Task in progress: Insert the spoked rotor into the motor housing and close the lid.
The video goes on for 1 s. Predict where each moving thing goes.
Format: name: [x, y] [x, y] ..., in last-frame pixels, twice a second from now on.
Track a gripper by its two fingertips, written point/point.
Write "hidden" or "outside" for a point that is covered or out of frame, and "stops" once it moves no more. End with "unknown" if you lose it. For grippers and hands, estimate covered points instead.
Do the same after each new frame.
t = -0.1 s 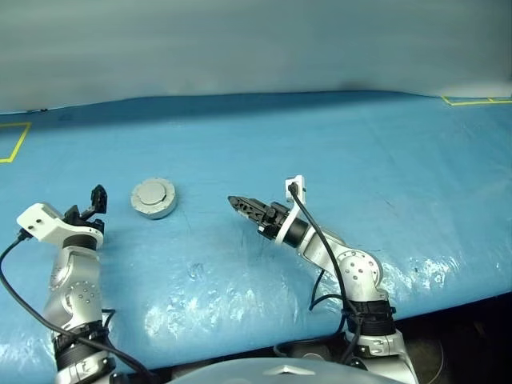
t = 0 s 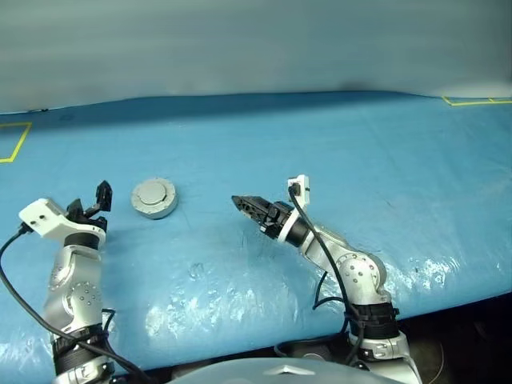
left gripper: [78, 198]/[105, 181] [134, 202]/[166, 196] [167, 200]/[203, 202]
right gripper: [233, 198]/[232, 196] [261, 202]/[275, 196] [277, 202]/[301, 196]

